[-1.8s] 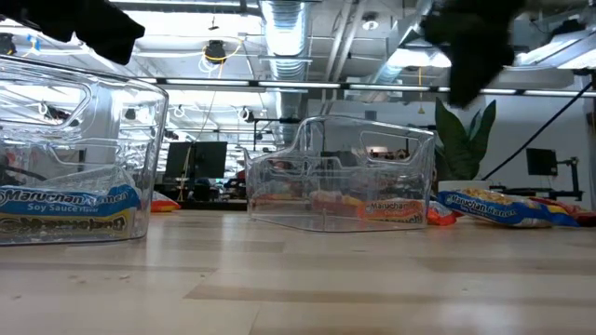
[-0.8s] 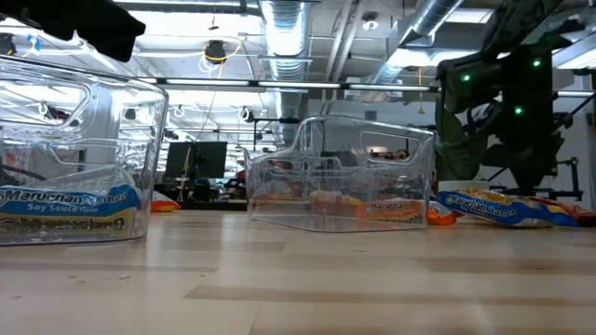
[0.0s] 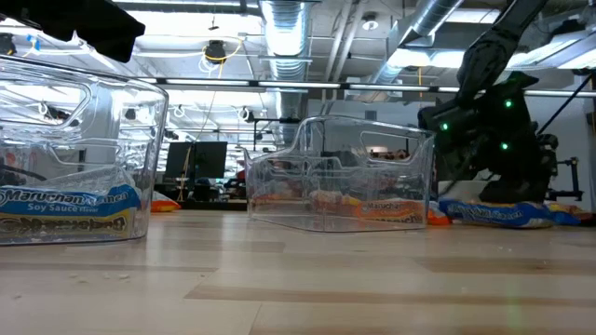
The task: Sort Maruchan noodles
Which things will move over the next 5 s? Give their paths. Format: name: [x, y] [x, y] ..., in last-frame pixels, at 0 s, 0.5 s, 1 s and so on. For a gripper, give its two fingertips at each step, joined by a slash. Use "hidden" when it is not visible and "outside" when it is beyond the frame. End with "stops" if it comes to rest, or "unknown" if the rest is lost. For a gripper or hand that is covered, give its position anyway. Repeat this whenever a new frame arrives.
red ramen packet: [546, 213] [527, 191] [427, 102] [311, 103] [301, 175] [294, 187] [289, 195] stops
robot's left gripper: [142, 25]/[128, 17] [142, 25]/[128, 17] [143, 22]/[129, 14] [143, 20]/[130, 11] [143, 21]/[129, 13] [142, 28]/[128, 20] [134, 26]/[119, 15] outside outside outside outside
robot's right gripper: [541, 225]/[546, 216] [523, 181]/[523, 181] [431, 79]/[432, 79] [317, 88]/[317, 88] [314, 133]/[319, 134] [353, 96]/[359, 98] [488, 52]/[490, 57] [486, 87]/[490, 86] [485, 96]/[489, 95] [478, 94]/[482, 93] [475, 93]/[480, 92]

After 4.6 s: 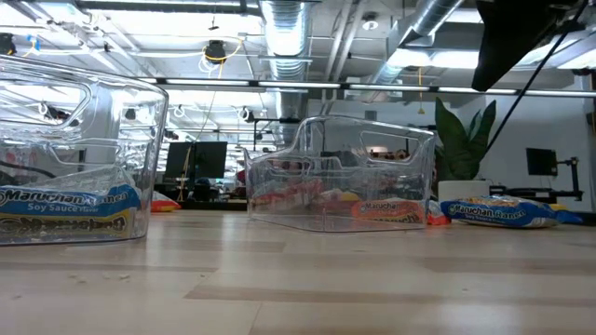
robot's right gripper: [476, 93]/[481, 92] [474, 93]/[479, 92] [471, 93]/[476, 92] [469, 92]/[473, 91] [466, 91]/[471, 90] [464, 90]/[469, 89] [463, 90]/[468, 89] [463, 89]/[467, 89] [463, 89]/[467, 89] [463, 89]/[467, 89] [454, 86]/[459, 85]

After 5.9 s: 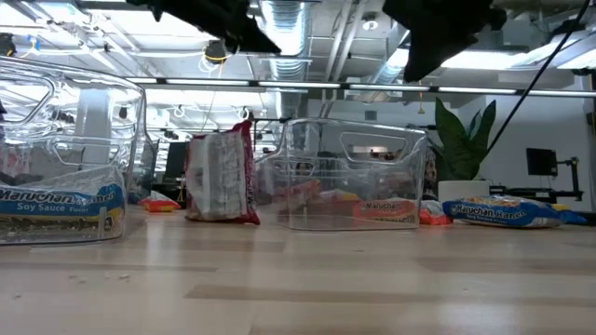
red ramen packet: [222, 175] [215, 182] [211, 186] [210, 190] [210, 200] [210, 207] [207, 168] [273, 96] [289, 131] [288, 160] [287, 181]
robot's left gripper: [279, 47]/[279, 47] [228, 78]/[228, 77] [225, 143]/[211, 140] [242, 153]/[225, 157] [220, 193]/[201, 194] [213, 210]/[206, 208] [210, 159]/[210, 159] [263, 67]/[263, 67] [281, 123]/[281, 123] [279, 104]/[285, 106] [236, 21]/outside
robot's right gripper: [406, 81]/[414, 79] [411, 107]/[419, 104] [405, 108]/[413, 106] [403, 108]/[411, 105] [402, 108]/[409, 105] stops

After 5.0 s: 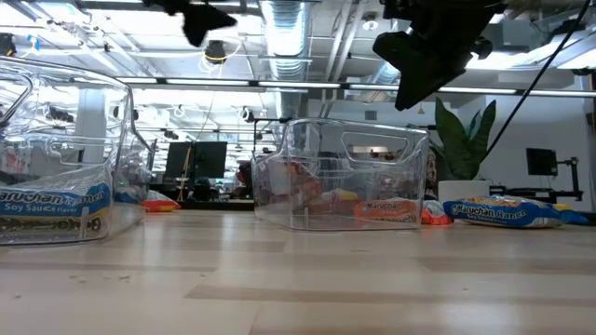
blue ramen packet: [511, 212] [511, 212] [511, 212] [512, 212] [512, 212] [518, 213] [538, 208] [462, 104] [234, 24] [65, 56] [39, 149]
robot's left gripper: [236, 21]/outside [163, 19]/outside [156, 18]/outside [156, 22]/[132, 0] [157, 22]/[132, 1] [157, 23]/[133, 2] [157, 23]/[133, 2] [157, 23]/[133, 3] [157, 20]/[133, 1] [160, 23]/[139, 5] [160, 23]/[139, 6]
robot's right gripper: [397, 108]/[405, 106] [386, 100]/[394, 98] [429, 91]/[437, 88] [500, 168]/[510, 167] [473, 192]/[495, 187] [497, 224]/[514, 207] [533, 199]/[533, 198] [465, 81]/[465, 81] outside outside outside

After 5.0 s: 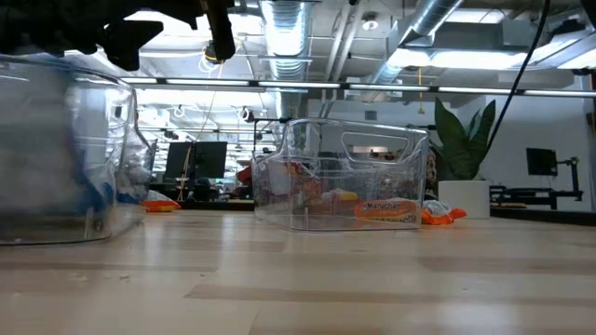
blue ramen packet: [39, 149] [17, 166] stops
blue ramen packet: hidden hidden hidden hidden hidden hidden hidden hidden [570, 149] [418, 95] [229, 27]
robot's left gripper: [160, 23]/[139, 6] [161, 29]/[141, 12] [160, 30]/[138, 10] [160, 32]/[138, 12] [160, 33]/[138, 14] [160, 35]/[138, 15] [160, 36]/[139, 16] [160, 36]/[139, 17] [161, 36]/[140, 17] [161, 36]/[140, 17] [165, 36]/[148, 20]
robot's right gripper: outside [225, 0]/[244, 23] [432, 76]/[446, 69] [466, 157]/[472, 159] outside outside outside outside [578, 126]/[578, 126] outside outside

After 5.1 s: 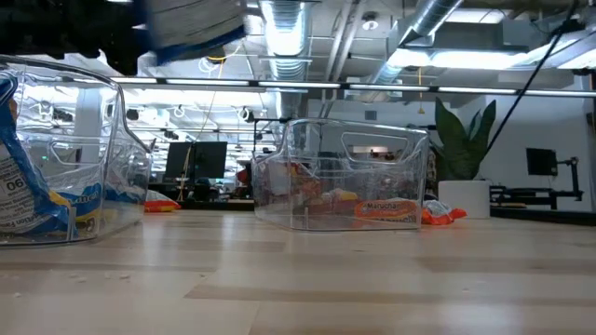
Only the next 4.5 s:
blue ramen packet: [191, 13] [94, 109] [73, 167] stops
robot's left gripper: [164, 33]/[148, 17] [162, 24]/[145, 7] [162, 32]/[145, 14] [162, 36]/[145, 18] [162, 36]/[146, 18] [174, 106]/[181, 104] [161, 184]/[169, 187] [165, 188]/[173, 192] [150, 191]/[157, 197] [155, 193]/[155, 193]
robot's right gripper: outside [103, 6]/[106, 12] [179, 38]/[194, 61] [405, 132]/[413, 130] [398, 118]/[409, 128] stops

